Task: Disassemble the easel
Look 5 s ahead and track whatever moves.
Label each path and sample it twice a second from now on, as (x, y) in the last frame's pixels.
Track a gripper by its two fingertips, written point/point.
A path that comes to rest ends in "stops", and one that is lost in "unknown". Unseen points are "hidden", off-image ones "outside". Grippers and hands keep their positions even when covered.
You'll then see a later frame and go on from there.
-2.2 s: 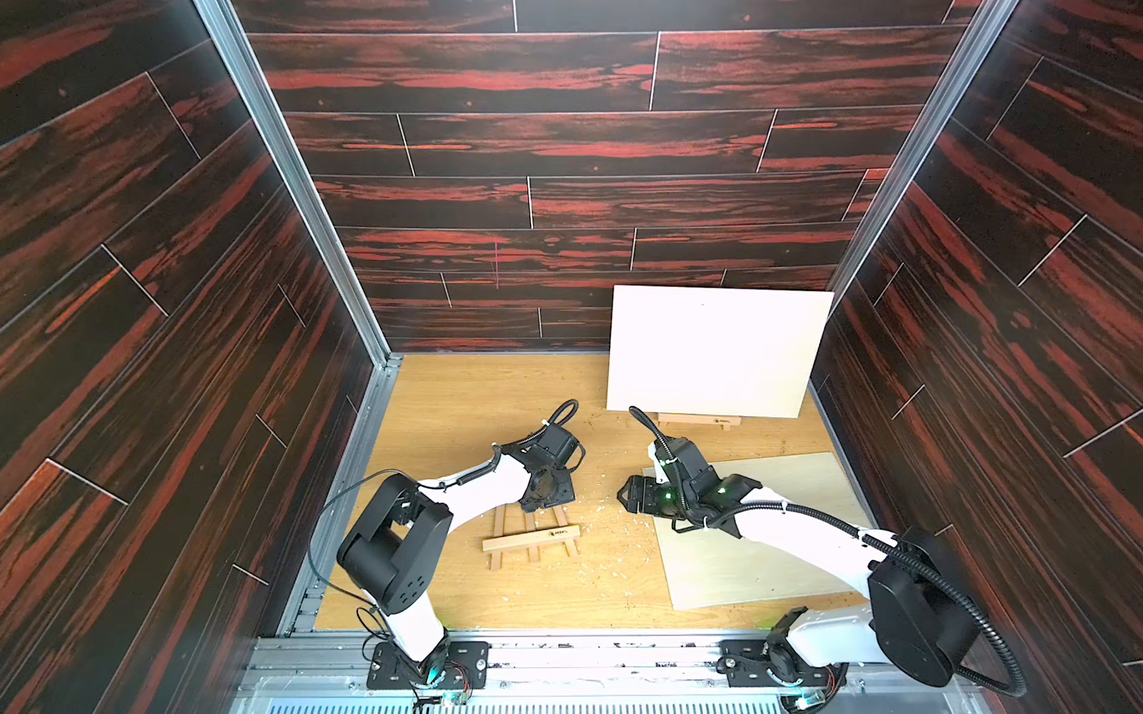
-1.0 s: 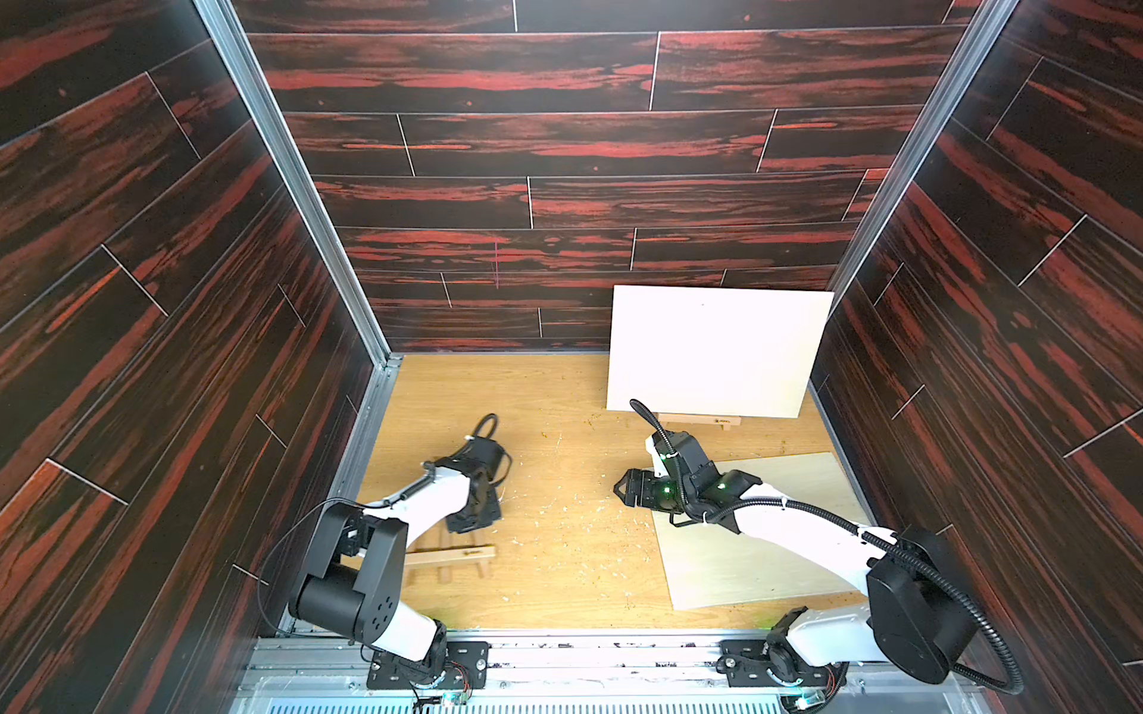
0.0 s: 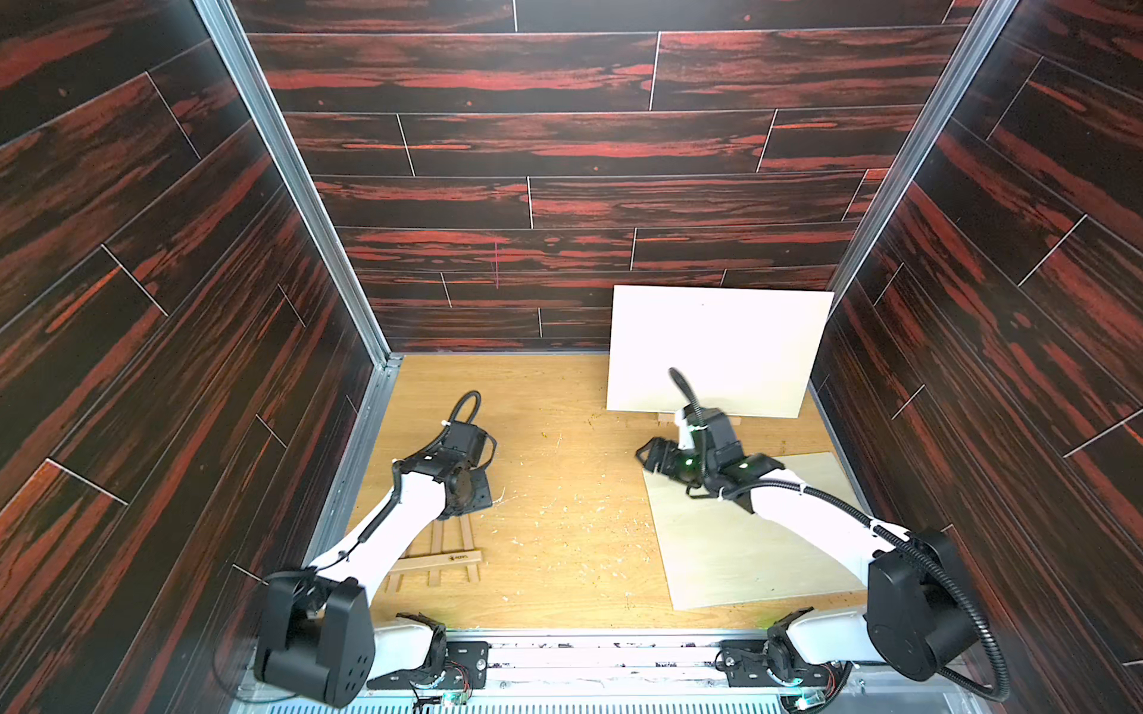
small wooden easel: (698, 377) (698, 377) (698, 377) (698, 376) (698, 374) (698, 373) (697, 372) (685, 375) (666, 380) (623, 392) (603, 396)
pale plywood board: (714, 352) (714, 352) (714, 352) (714, 351) (713, 349) (713, 348) (712, 347) (696, 350) (672, 355) (623, 376) (601, 383)
robot's left gripper: (454, 506)/(481, 498) (473, 484)/(504, 475) (502, 472)/(536, 463) (510, 468)/(544, 459) (511, 468)/(544, 459) (513, 465)/(547, 456) (515, 465)/(548, 456) (513, 465)/(547, 455) (499, 463)/(535, 453) (450, 478)/(492, 463) (450, 479)/(493, 467)
robot's right gripper: (637, 454)/(666, 465) (693, 420)/(714, 440) (704, 413)/(713, 433) (703, 407)/(707, 424) (702, 408)/(704, 423) (703, 408)/(703, 420) (703, 409)/(703, 416) (700, 411)/(700, 418) (673, 420)/(672, 426) (631, 438)/(632, 444) (621, 445)/(622, 455)

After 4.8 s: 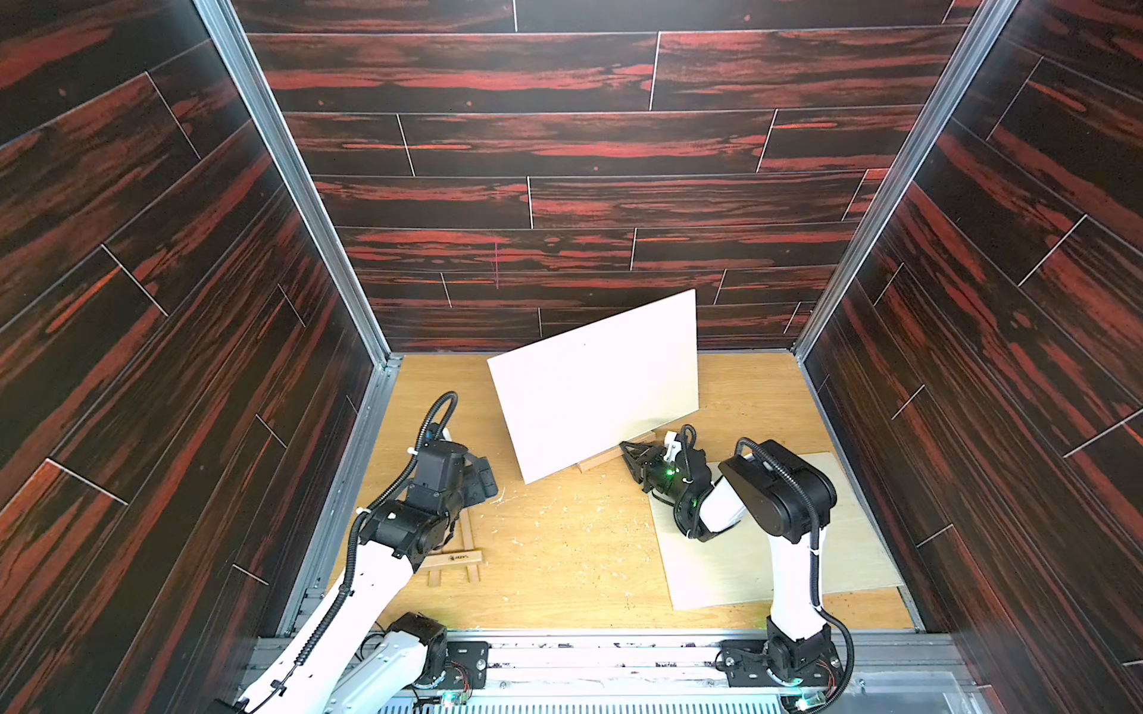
robot's left gripper: (445, 481)/(488, 468) (458, 473)/(500, 464) (469, 453)/(510, 449) (487, 431)/(521, 434) (508, 431)/(533, 437) (516, 421)/(528, 425) (528, 420)/(530, 421) (529, 416)/(531, 417) stops
robot's right gripper: (622, 445)/(622, 451) (623, 449)/(625, 464) (618, 437)/(634, 453) (641, 444)/(661, 455) (657, 436)/(675, 444) (657, 433)/(674, 438) (654, 431)/(670, 437) (669, 412)/(681, 423) (670, 395)/(682, 412) (664, 391)/(672, 411) (663, 384)/(667, 402)

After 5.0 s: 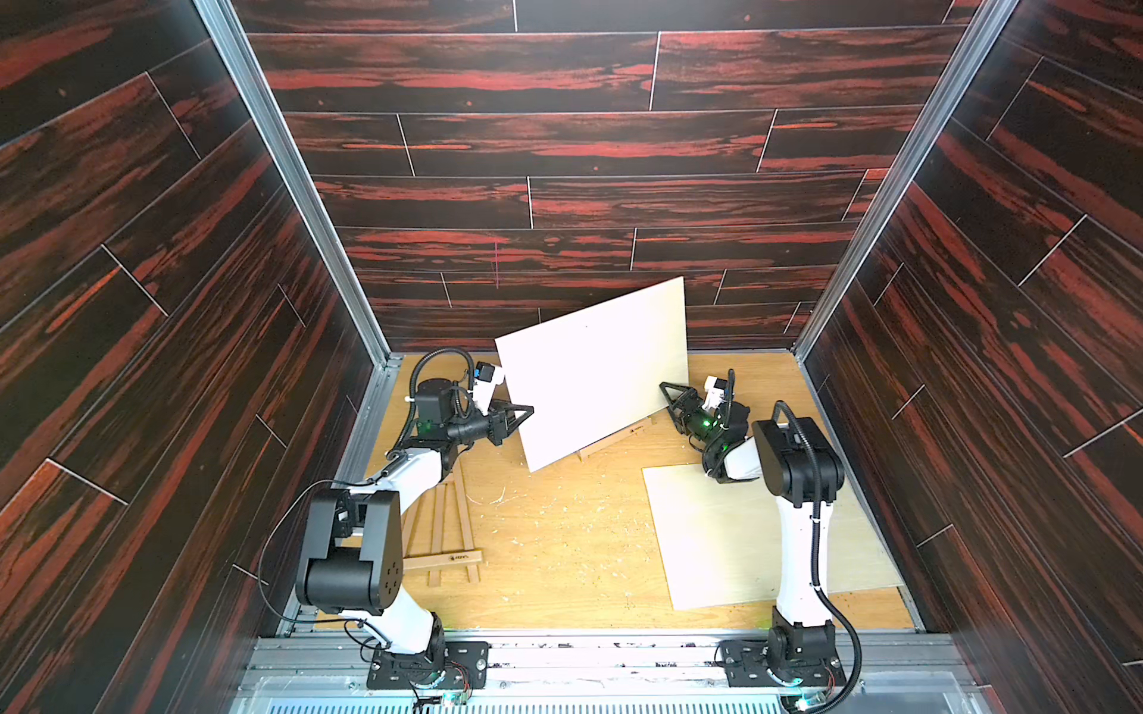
pale plywood board: (598, 371) (598, 371) (596, 369) (595, 367) (597, 364) (605, 362) (618, 387) (638, 418) (647, 443) (641, 455) (634, 462)
robot's left gripper: (530, 409)/(532, 411) (531, 410)/(533, 411) (529, 409)/(531, 410) (529, 407)/(532, 408) (533, 405)/(535, 406) (536, 405)/(538, 407) (543, 428)/(545, 430) (560, 463)/(562, 465) (574, 488)/(576, 490) (573, 500)/(575, 501) (566, 501)/(568, 502)
robot's right gripper: (663, 384)/(667, 402) (665, 386)/(667, 399) (663, 381)/(664, 394) (662, 380)/(664, 392) (664, 377)/(666, 390) (674, 376)/(676, 389) (690, 402)/(694, 416) (701, 442)/(706, 457) (699, 469)/(704, 485) (693, 484)/(699, 500) (679, 487)/(684, 503)

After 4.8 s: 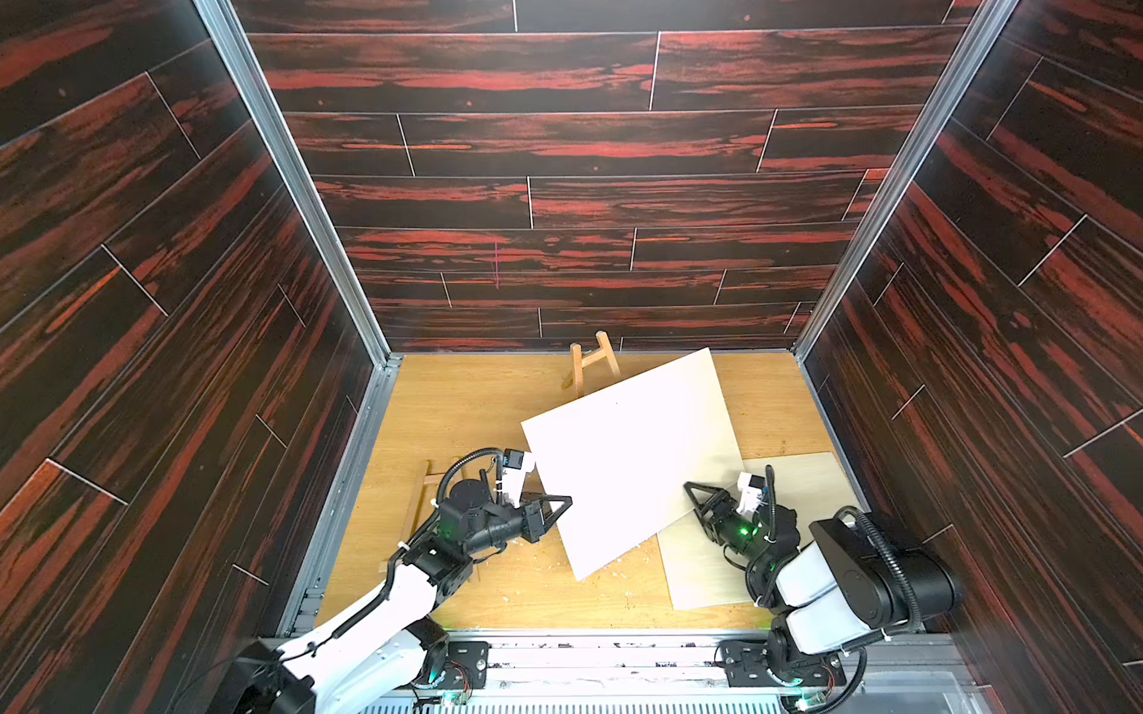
pale plywood board: (638, 462) (629, 462) (628, 454) (630, 451) (629, 450) (625, 455) (623, 459) (622, 462) (622, 464) (623, 468) (630, 487)
robot's right gripper: (685, 485)/(691, 501) (667, 494)/(673, 509) (642, 511)/(648, 521) (630, 523)/(633, 528) (642, 503)/(646, 508) (679, 460)/(690, 470) (718, 429)/(733, 443) (710, 424)/(724, 435) (702, 427)/(713, 438) (701, 436)/(713, 444) (704, 460)/(722, 469)

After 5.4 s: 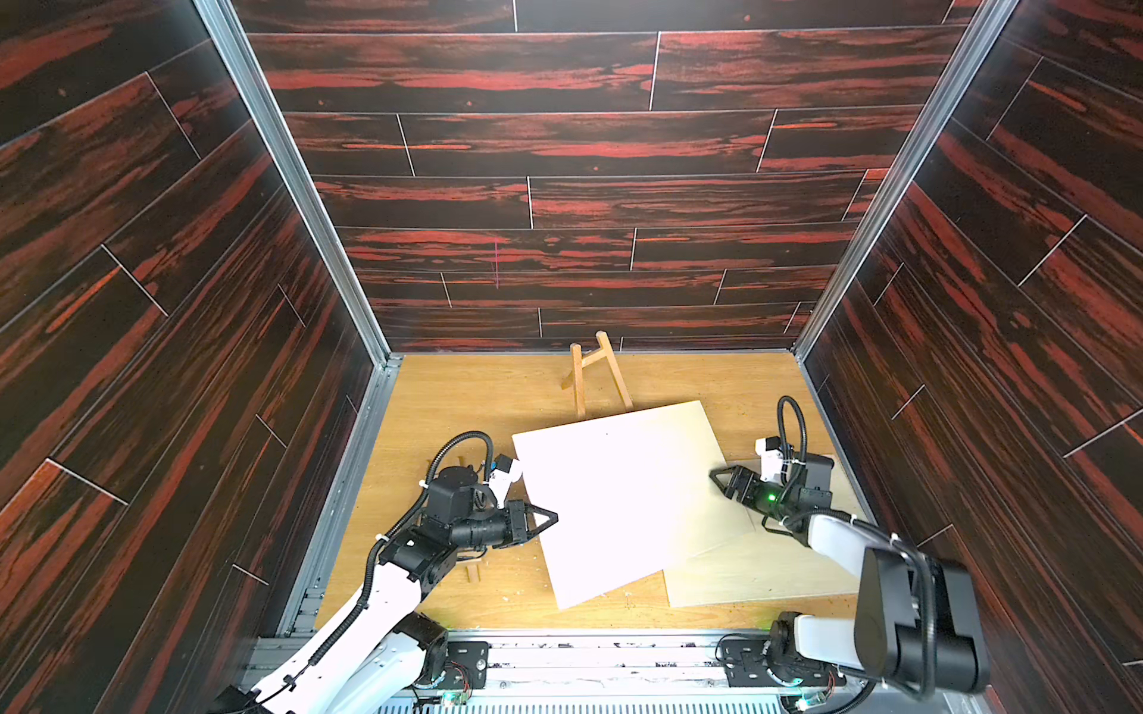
pale plywood board: (632, 500) (636, 512) (645, 517) (657, 520) (686, 522) (728, 522) (751, 519) (760, 516) (758, 519) (752, 524) (748, 524)
robot's left gripper: (555, 522)/(558, 521) (554, 532)/(558, 531) (561, 533)/(565, 532) (572, 534)/(575, 532) (599, 537)/(603, 535) (640, 533)/(644, 532) (661, 531)/(665, 530) (672, 523)/(676, 522) (669, 524)/(674, 523) (649, 542)/(660, 539) (645, 535)/(662, 533)
robot's right gripper: (708, 475)/(728, 486) (710, 486)/(734, 502) (700, 476)/(727, 496) (685, 478)/(706, 497) (669, 485)/(683, 500) (675, 481)/(686, 497) (687, 475)/(695, 491) stops

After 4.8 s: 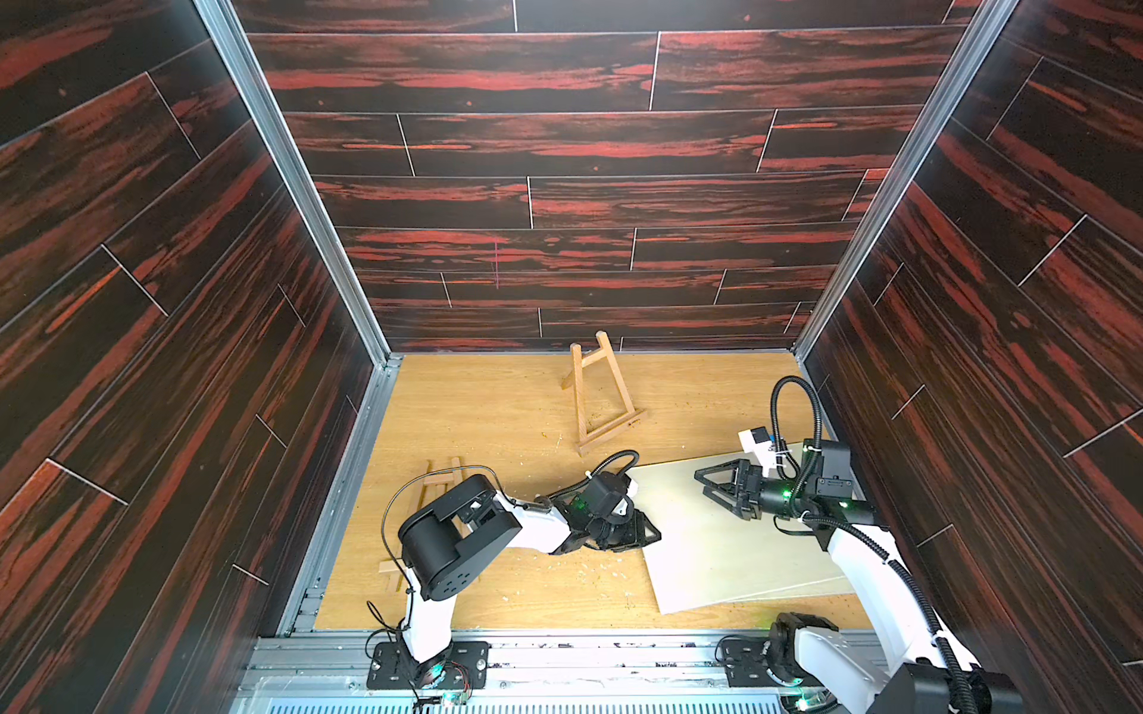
robot's left gripper: (646, 539)/(660, 536) (641, 529)/(670, 526) (592, 519)/(634, 518) (522, 519)/(566, 512) (503, 525)/(547, 516) (503, 525)/(547, 516) (503, 525)/(547, 516) (503, 525)/(547, 516) (503, 526)/(547, 517) (504, 524)/(548, 516) (505, 514)/(550, 508)
robot's right gripper: (696, 475)/(704, 490) (696, 477)/(706, 493) (672, 480)/(695, 491) (630, 502)/(670, 494) (628, 508)/(668, 494) (633, 504)/(673, 489) (639, 499)/(679, 485) (644, 494)/(684, 483) (648, 494)/(689, 484) (643, 487)/(683, 476) (632, 412)/(667, 403)

